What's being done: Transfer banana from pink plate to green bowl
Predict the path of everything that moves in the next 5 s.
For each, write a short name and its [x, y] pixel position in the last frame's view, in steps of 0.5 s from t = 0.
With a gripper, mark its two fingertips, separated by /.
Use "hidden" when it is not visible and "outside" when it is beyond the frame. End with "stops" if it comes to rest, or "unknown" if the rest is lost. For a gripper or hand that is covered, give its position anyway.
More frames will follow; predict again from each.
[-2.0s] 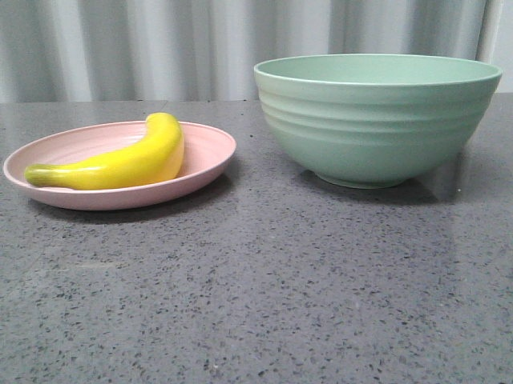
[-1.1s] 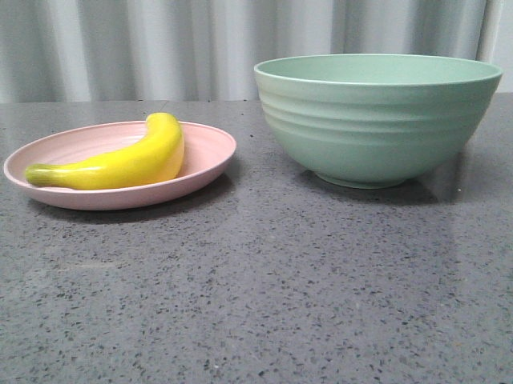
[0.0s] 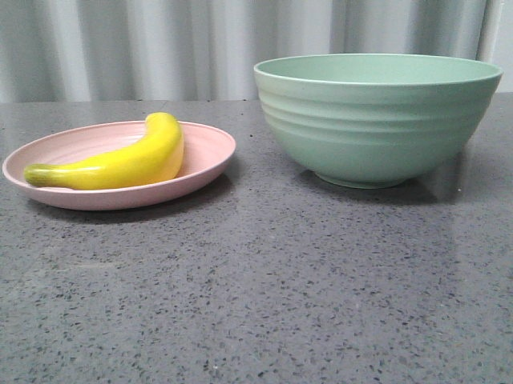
yellow banana: [122, 161] [122, 161] [122, 161] [122, 161] [122, 161] [122, 161] [122, 161] [122, 161] [120, 160] [114, 159] [118, 106]
left gripper: outside outside outside outside outside outside [83, 56]/[40, 61] [159, 121]/[107, 125] [154, 166]/[104, 158] [138, 173]/[91, 160] [134, 116]/[95, 105]

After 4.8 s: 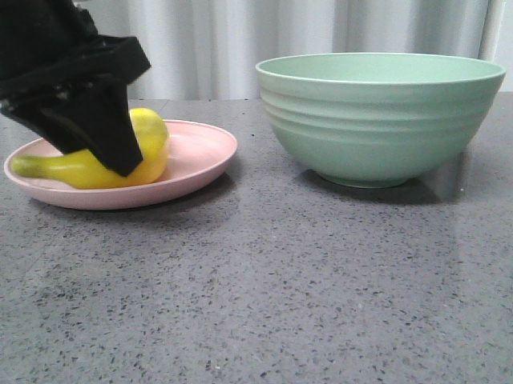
yellow banana: [107, 157] [133, 30] [199, 10] [219, 34] [227, 63] [253, 86] [347, 86] [441, 86] [417, 104] [417, 111] [417, 111]
left gripper: [131, 170]/[86, 157] [140, 35]/[108, 26] [177, 12]/[154, 0] [177, 41]/[164, 20] [188, 30]/[175, 27] [200, 13]/[186, 28] outside outside outside outside outside
right gripper: outside outside outside [370, 22]/[353, 0] [365, 22]/[345, 0] [359, 22]/[337, 0] outside outside outside outside outside

